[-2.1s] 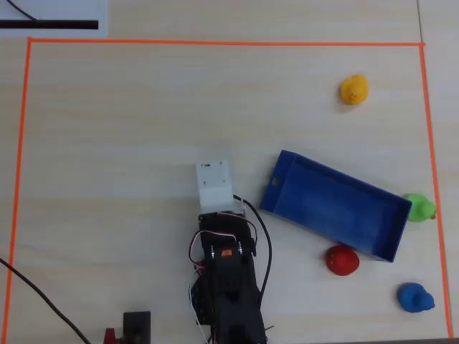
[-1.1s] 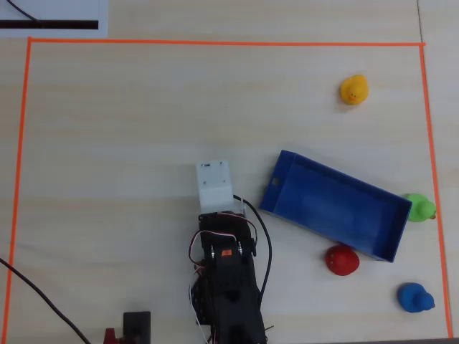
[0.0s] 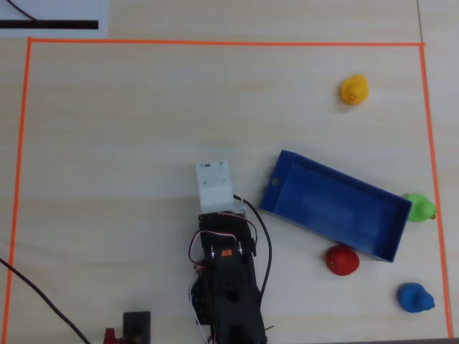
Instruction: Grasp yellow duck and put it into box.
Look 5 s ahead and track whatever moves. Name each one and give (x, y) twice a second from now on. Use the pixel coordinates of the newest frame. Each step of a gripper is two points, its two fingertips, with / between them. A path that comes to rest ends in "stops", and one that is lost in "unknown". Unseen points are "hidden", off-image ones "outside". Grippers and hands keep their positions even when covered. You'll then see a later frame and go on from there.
gripper: (220, 214)/(220, 214) (220, 214)/(220, 214) (220, 214)/(220, 214) (215, 195)/(212, 196) (218, 125)/(203, 122) (295, 117)/(246, 92) (332, 95)/(295, 65) (367, 89)/(332, 53) (368, 98)/(336, 61) (372, 96)/(339, 58) (367, 99)/(339, 76)

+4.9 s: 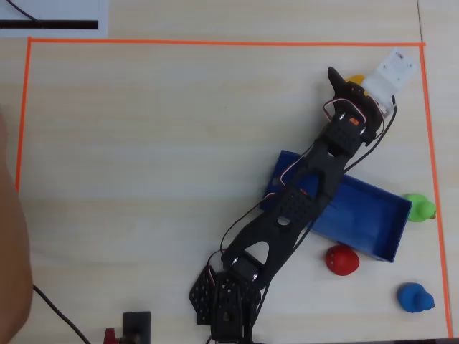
yellow rubber duck: (356, 89) (365, 96) (378, 99) (408, 156) hidden hidden hidden (339, 191) stops
gripper: (368, 98)/(337, 68) (367, 101)/(358, 94) (372, 102)/(369, 98) (389, 126)/(387, 120) (373, 236)/(373, 231) (359, 224)/(358, 218) (359, 220)/(355, 210) (360, 219)/(350, 196) (341, 186)/(341, 186) (243, 171)/(243, 171) (221, 203)/(221, 203)

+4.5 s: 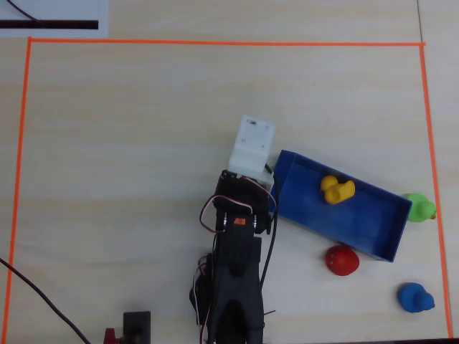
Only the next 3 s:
gripper: (243, 171)/(243, 171) (221, 203)/(221, 203) (222, 214)/(222, 214) (223, 213)/(213, 213) stops

